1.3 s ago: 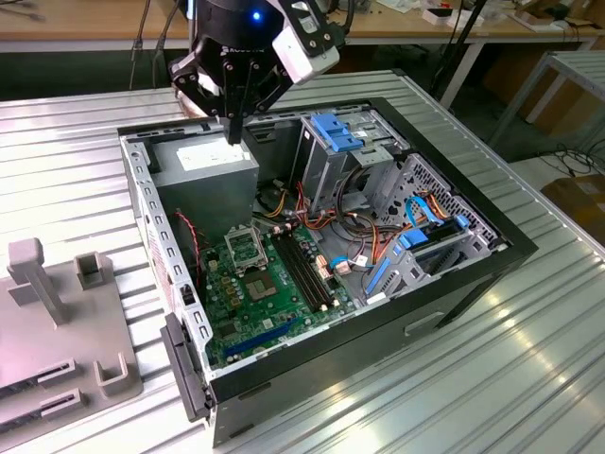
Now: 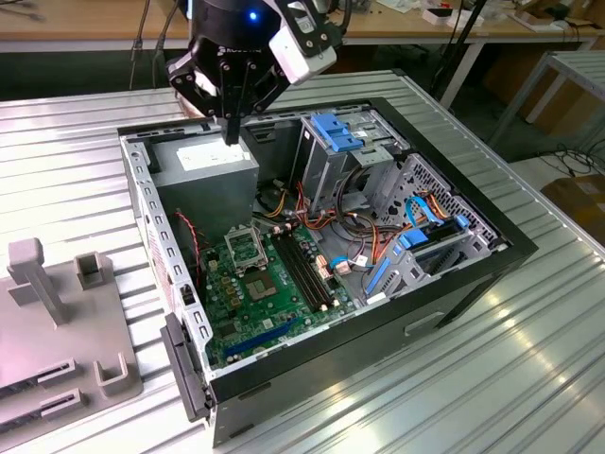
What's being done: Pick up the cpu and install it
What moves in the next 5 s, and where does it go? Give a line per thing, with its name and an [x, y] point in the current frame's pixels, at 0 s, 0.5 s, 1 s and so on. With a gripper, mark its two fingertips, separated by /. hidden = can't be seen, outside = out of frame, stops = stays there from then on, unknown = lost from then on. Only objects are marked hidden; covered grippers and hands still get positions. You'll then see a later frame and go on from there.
gripper: [230, 139]/[229, 139] [229, 140]/[228, 140] [225, 140]/[225, 140] [222, 141]/[221, 141] [219, 141]/[219, 141] [216, 142]/[216, 142] [213, 142]/[212, 142] [210, 142]/[210, 143] [208, 143]/[207, 143] [204, 143]/[204, 143] [202, 144]/[202, 144]

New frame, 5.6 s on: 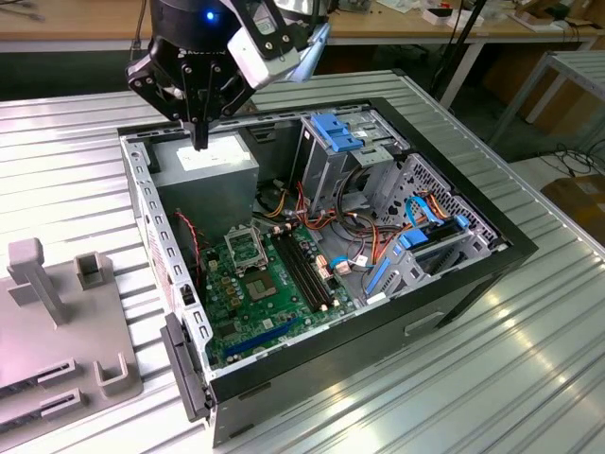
gripper: [199, 144]/[198, 144] [197, 144]/[196, 144] [195, 145]/[194, 145] [193, 145]/[192, 145] [190, 146]/[189, 146] [186, 146]/[186, 146] [183, 147]/[183, 147] [178, 147]/[178, 148] [173, 148]/[172, 148] [167, 149]/[166, 149] [162, 150]/[161, 150]

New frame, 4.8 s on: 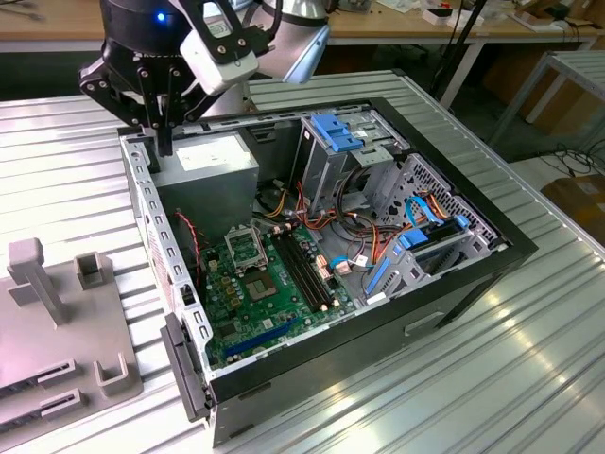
gripper: [164, 150]/[163, 150] [157, 151]/[157, 151] [153, 152]/[152, 152] [151, 152]/[151, 152] [150, 152]/[149, 152] [146, 153]/[145, 153] [142, 154]/[142, 154] [138, 154]/[137, 154] [133, 155]/[133, 155] [128, 156]/[128, 156] [123, 157]/[122, 157]

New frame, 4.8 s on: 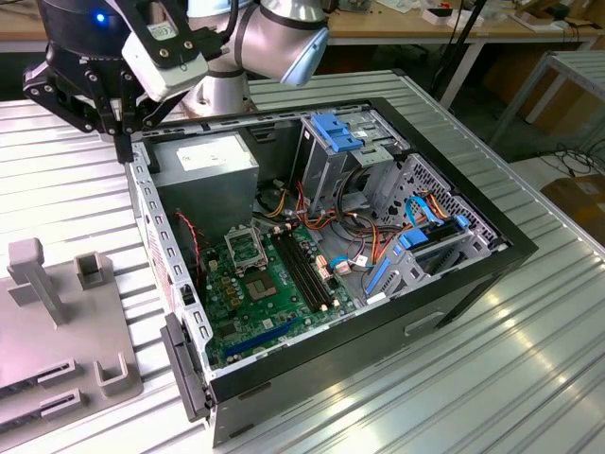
gripper: [125, 156]/[124, 156] [118, 157]/[117, 157] [110, 158]/[109, 159] [101, 160]/[101, 160] [95, 161]/[94, 161] [89, 162]/[89, 162] [82, 163]/[82, 163] [78, 164]/[78, 164] [70, 165]/[69, 165] [64, 166]/[64, 166] [59, 166]/[59, 167]

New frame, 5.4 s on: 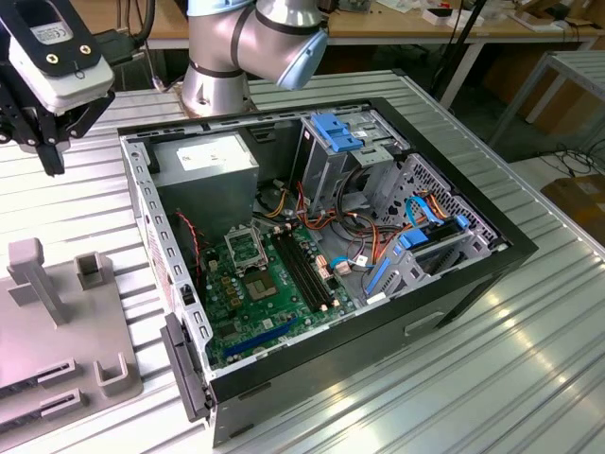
gripper: [55, 167]/[54, 167] [45, 169]/[44, 169] [35, 170]/[34, 170] [28, 172]/[28, 172] [23, 173]/[23, 173] [16, 174]/[15, 175] [9, 176]/[8, 176] [8, 176]/[7, 176] [8, 176]/[7, 176] [6, 176]/[5, 176] [1, 177]/outside

